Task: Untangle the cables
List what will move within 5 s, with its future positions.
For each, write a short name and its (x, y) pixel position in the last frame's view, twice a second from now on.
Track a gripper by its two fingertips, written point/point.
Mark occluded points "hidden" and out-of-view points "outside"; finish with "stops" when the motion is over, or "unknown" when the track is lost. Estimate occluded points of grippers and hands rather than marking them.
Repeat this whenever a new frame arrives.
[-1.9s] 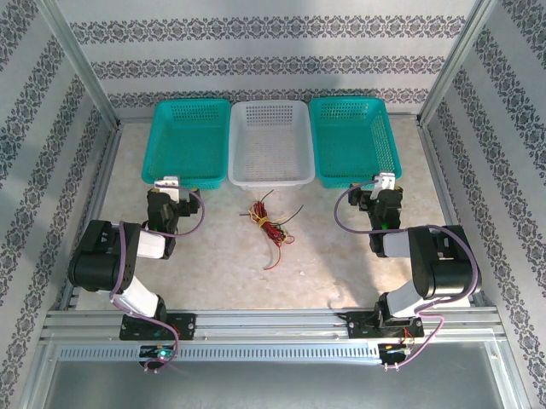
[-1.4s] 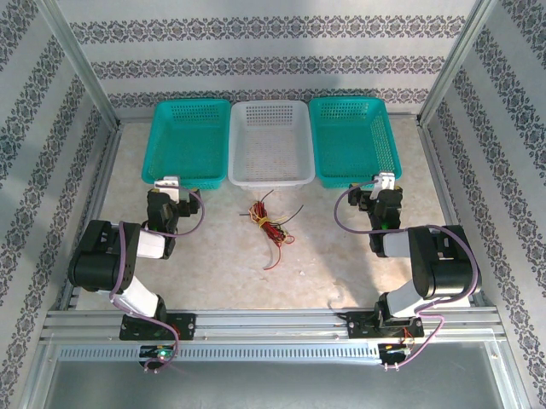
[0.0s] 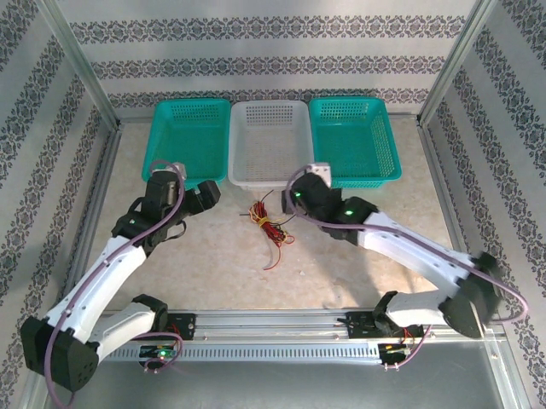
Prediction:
red and black cable bundle: (269, 227) (269, 227) (266, 222) (261, 209) (256, 202) (251, 198) (247, 195) (247, 193) (248, 193) (250, 190) (252, 190)
yellow cable: (264, 222) (264, 222) (261, 217) (256, 204) (252, 197) (248, 193) (245, 188) (247, 188) (247, 190) (250, 183) (251, 181)
red cable: (270, 232) (270, 232) (267, 226) (261, 212) (256, 204) (251, 200) (247, 197) (247, 194) (247, 193) (251, 189) (252, 188)
yellow cable: (270, 228) (270, 228) (268, 222) (261, 210) (256, 202) (251, 199) (247, 196) (247, 194) (248, 194) (250, 191) (251, 190)
robot's left gripper: (190, 198)/(215, 189) (196, 213)/(218, 200) (204, 215)/(225, 202) (212, 212)/(234, 200) (228, 189)/(242, 182) (234, 193)/(244, 188) (240, 189)/(247, 182) (244, 189)/(247, 186) (244, 189)/(246, 187) (243, 178)/(243, 178) (247, 175)/(247, 175)
robot's right gripper: (289, 195)/(322, 195) (263, 235)/(289, 230) (272, 237)/(282, 236) (270, 228)/(272, 227) (262, 215)/(264, 213) (257, 212)/(259, 210) (258, 212)/(260, 210) (257, 214)/(259, 212) (255, 215)/(270, 196) (281, 172)/(301, 166) (269, 174)/(277, 173)

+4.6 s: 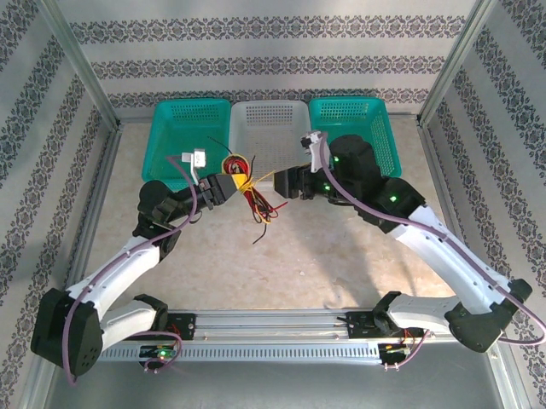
red and black cable bundle: (251, 189) (252, 190) (251, 186) (246, 168) (236, 157) (227, 147) (218, 137) (211, 131) (204, 124) (201, 123) (214, 142)
yellow cable: (251, 181) (251, 181) (250, 177) (244, 159) (234, 151) (224, 143) (215, 137) (210, 139) (205, 141) (205, 144) (225, 146)
red cable: (252, 188) (253, 188) (252, 184) (246, 166) (237, 155) (228, 144) (219, 134) (211, 128) (204, 122) (201, 121) (214, 140)
yellow cable: (250, 190) (251, 190) (250, 186) (243, 167) (233, 156) (222, 145) (213, 135) (207, 128) (200, 122) (198, 121) (211, 140)
robot's left gripper: (244, 176)/(245, 176) (247, 175)/(247, 175) (248, 175)/(248, 175) (239, 150)/(238, 151) (224, 117)/(223, 118) (205, 113)/(205, 112) (210, 134)/(211, 133) (238, 154)/(238, 155) (226, 134)/(226, 134) (182, 114)/(183, 114) (179, 150)/(180, 149)
robot's right gripper: (274, 177)/(290, 172) (268, 173)/(275, 172) (272, 172)/(272, 172) (260, 150)/(260, 150) (240, 161)/(240, 161) (228, 177)/(228, 177) (238, 135)/(238, 135) (292, 94)/(292, 94) (270, 149)/(271, 149) (233, 196)/(233, 196) (257, 162)/(257, 162)

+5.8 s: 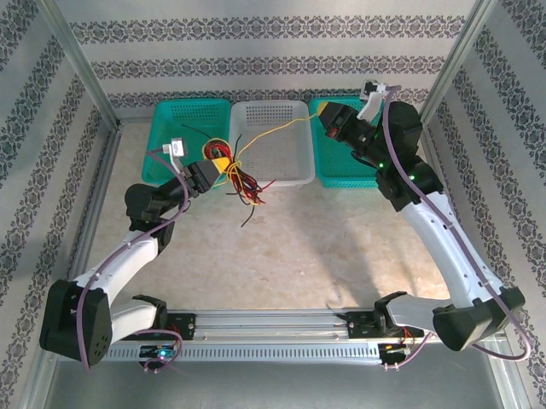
red and black cable bundle: (235, 173) (231, 166) (220, 147) (202, 131) (185, 121) (193, 139) (200, 154) (205, 166) (225, 192) (255, 227) (263, 234)
yellow cable: (258, 149) (253, 156) (234, 153) (215, 146) (203, 140) (219, 144) (274, 137) (337, 127) (359, 122) (352, 121) (320, 133)
red cable: (235, 171) (233, 164) (221, 145) (203, 128) (186, 119) (193, 137) (199, 152) (204, 164) (223, 189) (250, 223) (257, 231)
yellow cable: (233, 172) (229, 165) (217, 146) (200, 129) (183, 119) (190, 137) (197, 152) (203, 165) (230, 192) (270, 228) (280, 234)
robot's left gripper: (227, 159)/(227, 160) (224, 155)/(223, 155) (211, 134)/(211, 135) (182, 113)/(182, 113) (167, 111)/(168, 110) (182, 131)/(183, 130) (194, 153)/(195, 153) (197, 160)/(198, 160) (197, 169)/(197, 169) (240, 208)/(252, 204) (211, 183)/(235, 184)
robot's right gripper: (320, 107)/(320, 107) (326, 142)/(326, 142) (277, 178)/(277, 179) (240, 204)/(240, 204) (235, 188)/(235, 188) (267, 157)/(267, 157) (321, 101)/(321, 101) (393, 101)/(393, 101) (434, 115)/(434, 115) (427, 111)/(427, 111) (397, 111)/(397, 111)

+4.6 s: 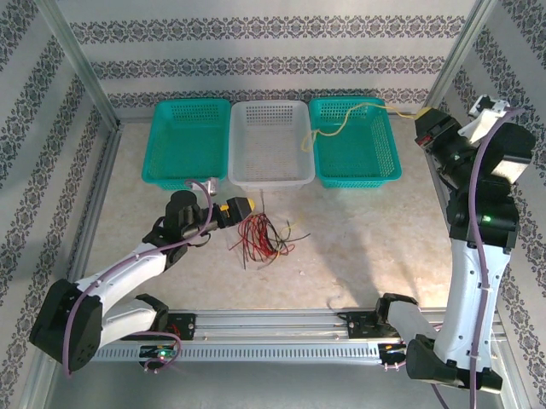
yellow cable: (351, 120) (307, 139) (269, 157) (262, 156) (260, 155) (256, 158) (223, 143) (190, 128) (187, 132) (190, 138) (192, 142)
robot's left gripper: (237, 208)/(253, 204) (214, 168)/(236, 176) (252, 154)/(264, 167) (251, 168)/(259, 176) (254, 184)/(256, 186) (248, 174)/(248, 174) (189, 116)/(189, 115) (189, 132)/(189, 132) (187, 144)/(194, 126) (190, 153)/(202, 143) (214, 215)/(225, 211)
robot's right gripper: (421, 111)/(421, 111) (382, 113)/(383, 113) (325, 123)/(325, 123) (317, 119)/(317, 119) (317, 118)/(317, 118) (324, 117)/(340, 121) (336, 158)/(354, 165) (322, 169)/(339, 174) (315, 171)/(332, 176) (289, 186)/(305, 188) (261, 232)/(275, 230)

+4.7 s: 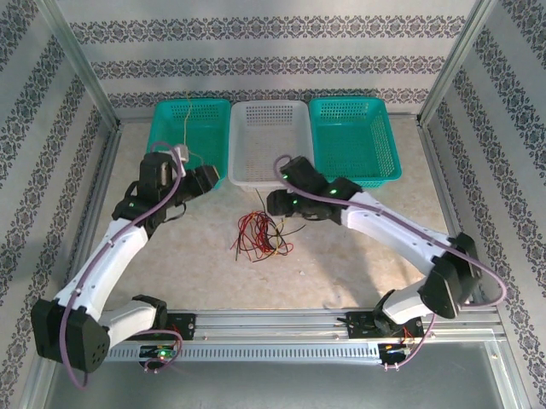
red cable: (257, 231) (257, 231) (257, 231) (257, 231) (257, 231) (257, 231) (257, 231) (257, 231) (257, 231) (256, 224) (259, 209)
robot's left gripper: (204, 178)/(216, 173) (216, 222)/(228, 218) (211, 219)/(223, 212) (217, 219)/(228, 211) (238, 224)/(246, 215) (249, 225)/(255, 218) (249, 224)/(256, 215) (236, 229)/(247, 220) (230, 240)/(241, 234) (241, 229)/(241, 229) (243, 173)/(243, 173)
robot's right gripper: (272, 205)/(288, 205) (253, 239)/(268, 235) (248, 256)/(258, 245) (260, 247)/(261, 247) (260, 238)/(261, 238) (256, 230)/(257, 230) (253, 231)/(262, 225) (260, 241)/(274, 233) (256, 236)/(269, 230) (259, 229)/(275, 224) (262, 208)/(281, 205)

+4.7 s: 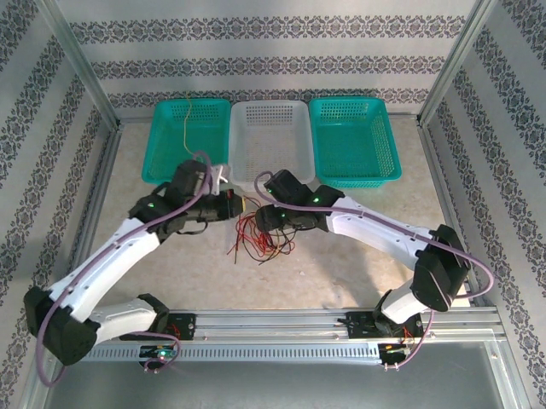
red cable: (255, 221) (261, 200) (267, 180) (270, 160) (270, 142) (270, 123) (268, 159) stops
yellow cable: (280, 236) (280, 236) (280, 235) (280, 235) (280, 235) (280, 235) (280, 235) (280, 235) (273, 230) (267, 212) (271, 189)
robot's left gripper: (244, 206)/(244, 206) (241, 158)/(241, 158) (250, 157)/(250, 157) (248, 157)/(248, 157) (252, 136)/(252, 136) (251, 107)/(260, 106) (234, 138)/(251, 135) (222, 194)/(235, 191) (243, 211)/(254, 209) (254, 208)/(265, 206) (258, 218)/(269, 217)
robot's right gripper: (262, 221)/(280, 217) (266, 199)/(286, 196) (276, 166)/(296, 161) (280, 156)/(289, 156) (301, 162)/(315, 167) (318, 194)/(334, 201) (289, 210)/(306, 212) (296, 216)/(305, 217) (295, 218)/(295, 218) (275, 201)/(275, 200) (282, 167)/(282, 167)

